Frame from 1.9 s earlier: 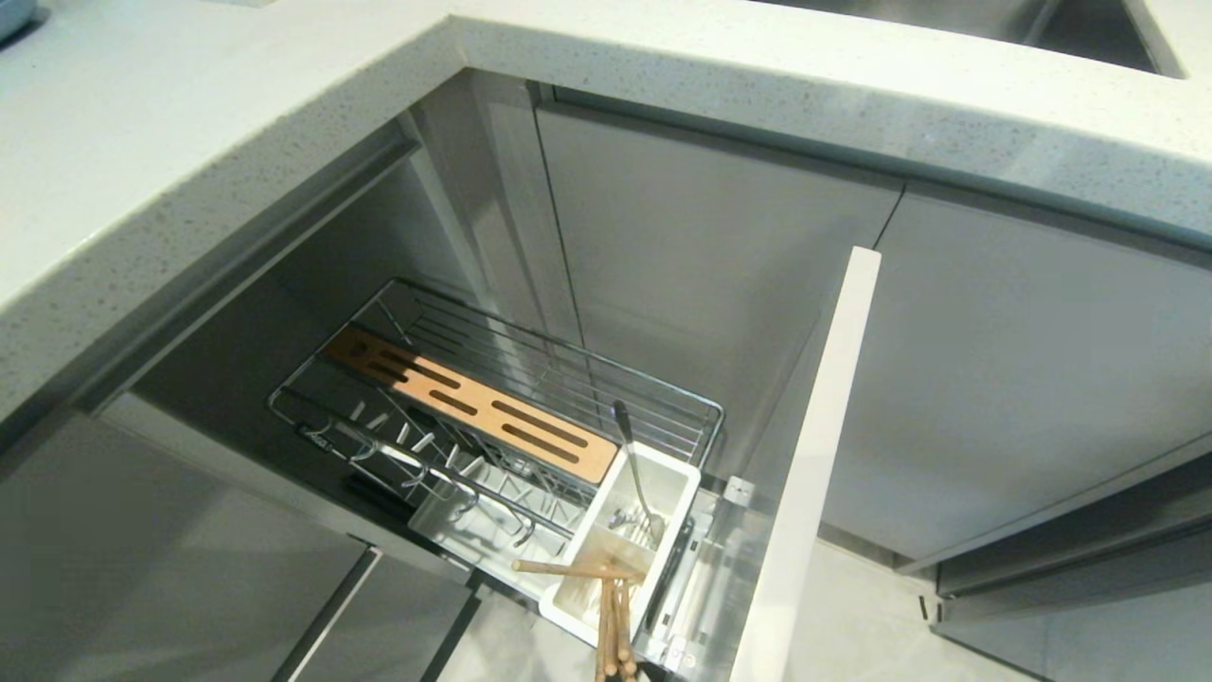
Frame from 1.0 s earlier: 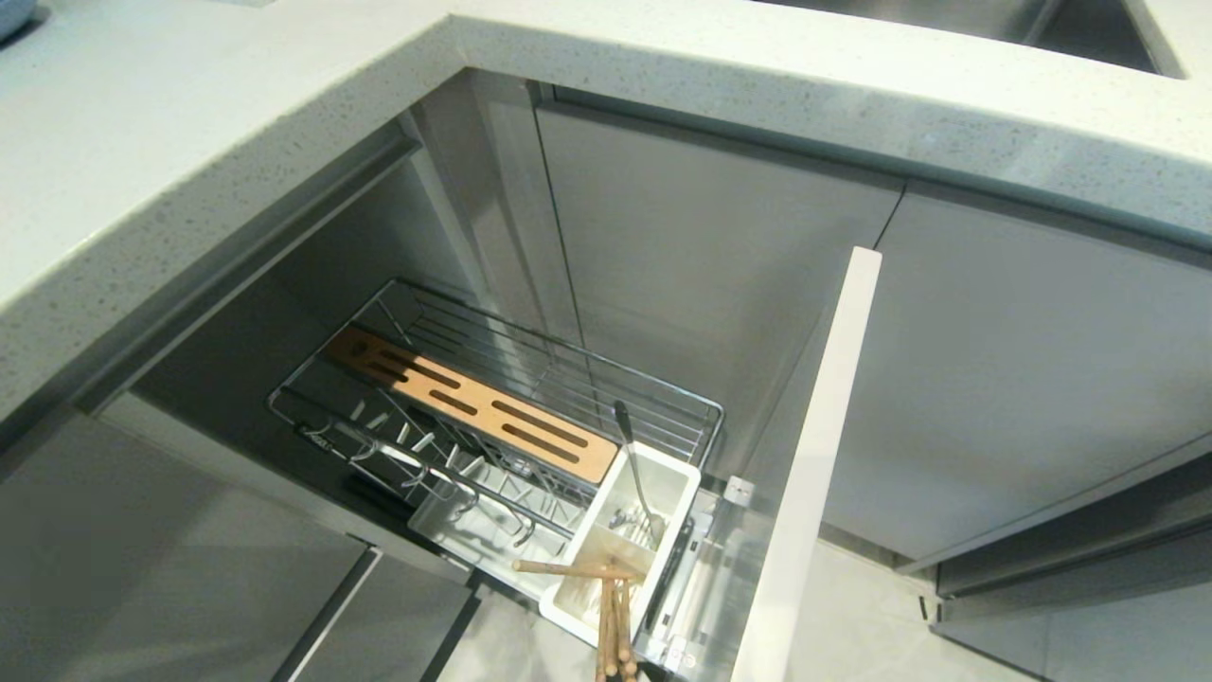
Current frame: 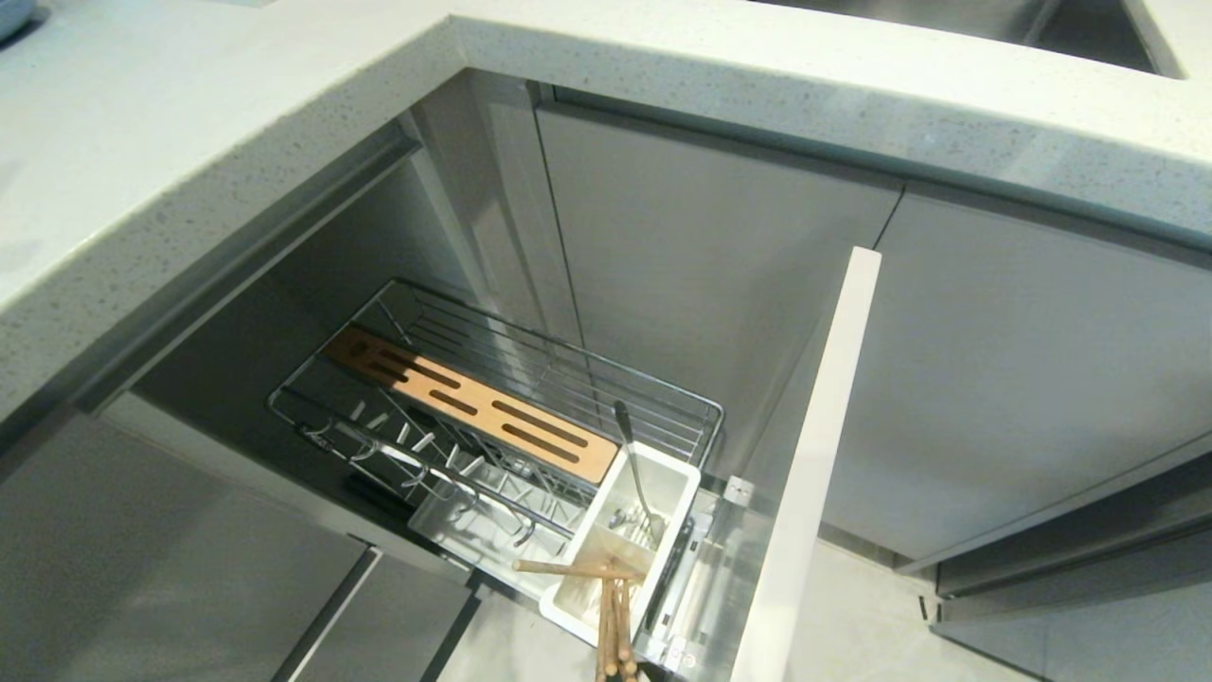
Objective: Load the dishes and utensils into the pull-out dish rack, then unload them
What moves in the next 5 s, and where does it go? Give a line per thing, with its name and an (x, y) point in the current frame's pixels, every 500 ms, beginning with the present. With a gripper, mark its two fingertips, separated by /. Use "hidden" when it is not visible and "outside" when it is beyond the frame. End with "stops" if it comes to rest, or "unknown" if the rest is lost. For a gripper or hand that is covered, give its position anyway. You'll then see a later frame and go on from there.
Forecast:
robot's left gripper: outside outside (305, 129)/(307, 128) (461, 324)/(464, 324) (506, 488)/(508, 489) (479, 570)/(482, 572) (485, 550)/(566, 587) (453, 567)/(558, 621) (471, 582)/(578, 645) (487, 578)/(594, 639) (512, 585)/(573, 618)

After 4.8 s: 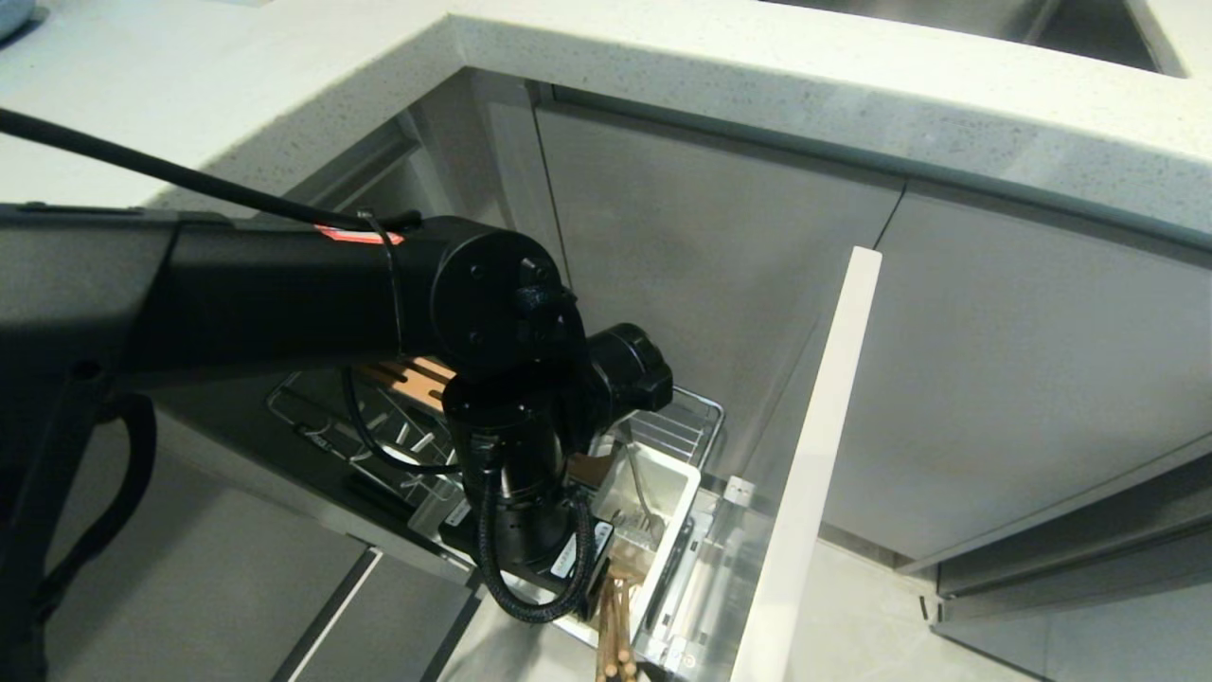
wooden chopstick: (574, 570) hidden hidden (558, 568) (539, 568) (498, 558) (439, 494) (397, 320) (217, 119) hidden hidden
robot's left gripper: (497, 580)/(585, 628) (540, 602)/(549, 606) (534, 612)/(543, 617) (501, 626)/(511, 632) (445, 642)/(456, 650) (387, 654)/(397, 663) (326, 601)/(336, 610) (312, 398)/(324, 402) (153, 216)/(164, 215) outside outside

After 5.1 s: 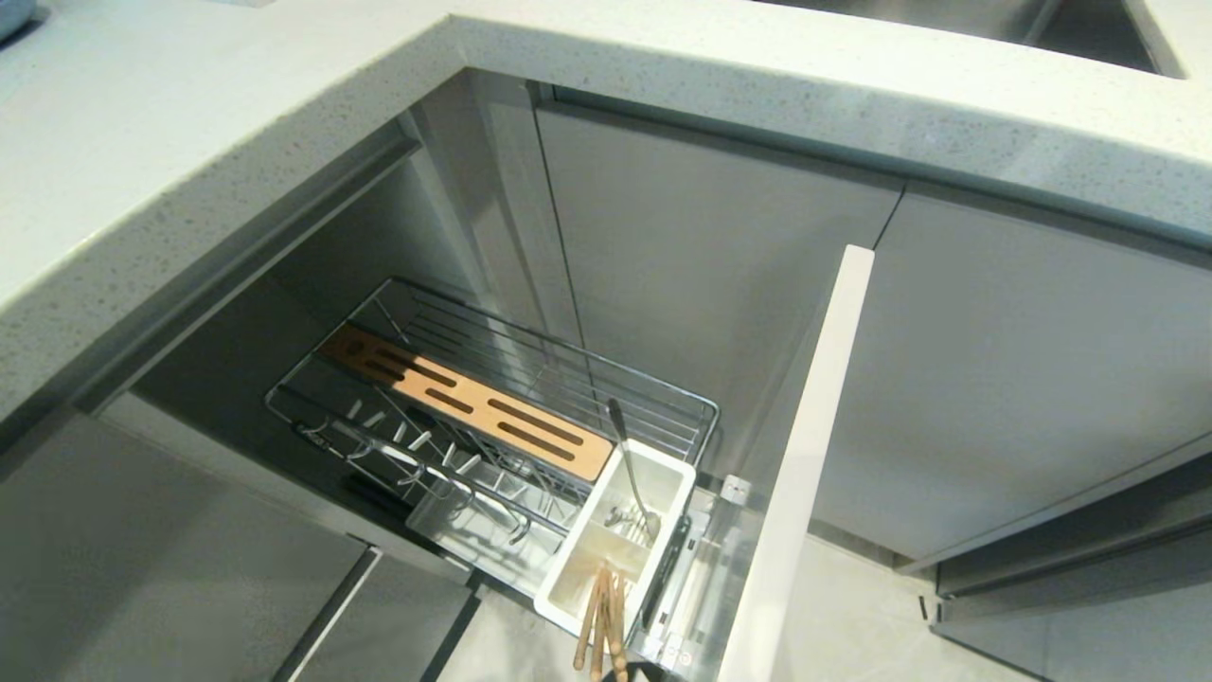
wooden chopstick: hidden hidden hidden hidden hidden hidden hidden (102, 140) (146, 121) (168, 114) (169, 114)

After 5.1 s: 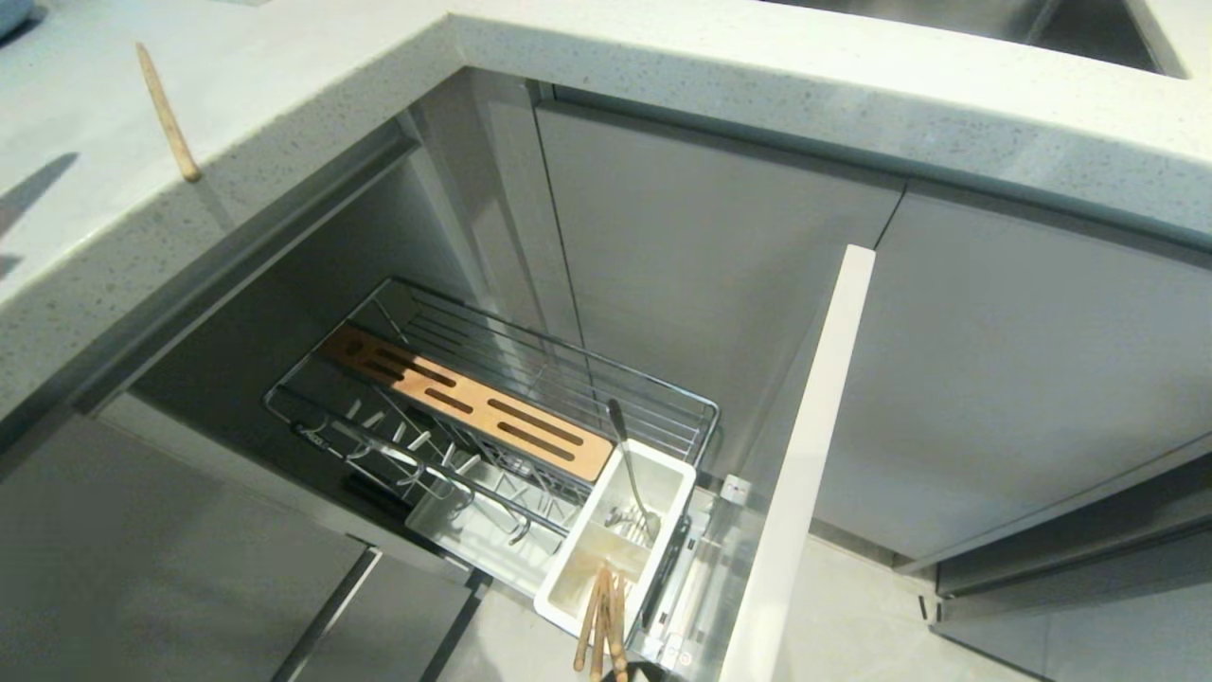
robot's left gripper: outside outside (524, 248)/(527, 247) (506, 477)/(511, 478) (455, 637)/(557, 671) (468, 660)/outside (447, 636)/(584, 675) (414, 619)/(551, 662) (445, 642)/outside (456, 633)/(584, 679) (489, 647)/(559, 673)

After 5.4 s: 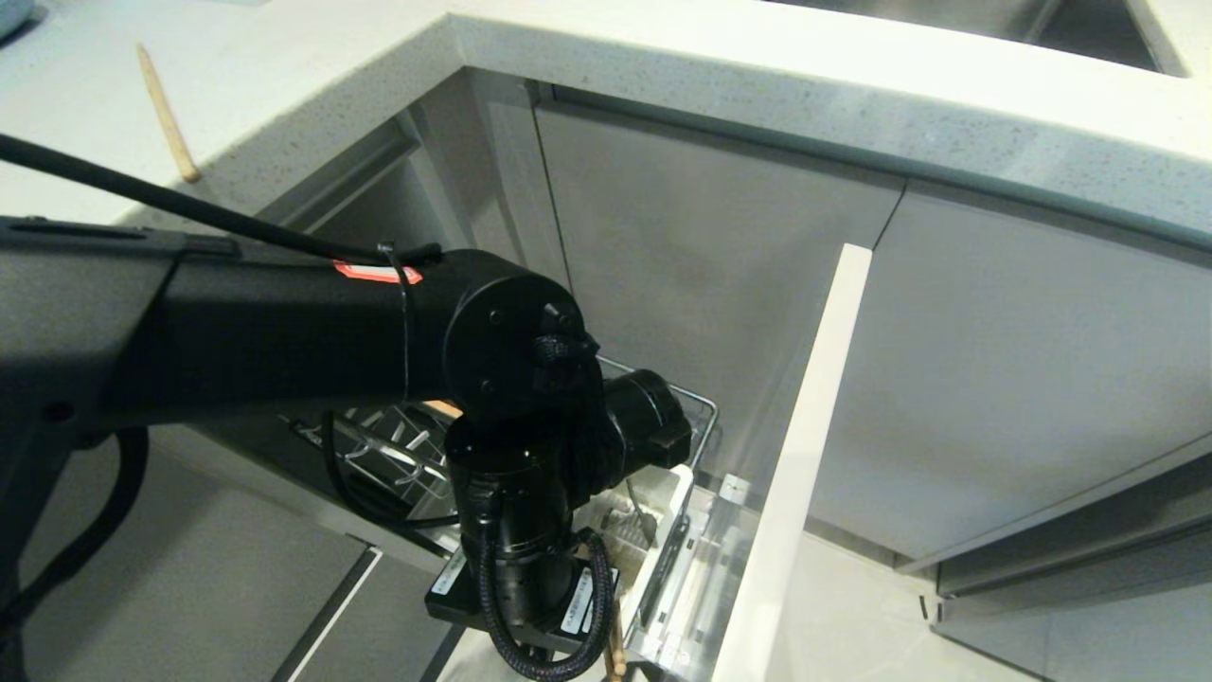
wooden chopstick: hidden (572, 610) (531, 605) (456, 617) (360, 573) (295, 348) (221, 113) hidden hidden hidden hidden
wooden chopstick: hidden (576, 618) (536, 611) (463, 624) (372, 585) (312, 365) (243, 131) hidden hidden hidden hidden
robot's left gripper: (527, 668)/(538, 671) (519, 680)/outside outside outside outside (214, 514)/(225, 515) (136, 263)/(142, 256) (21, 77)/(26, 64) outside outside outside

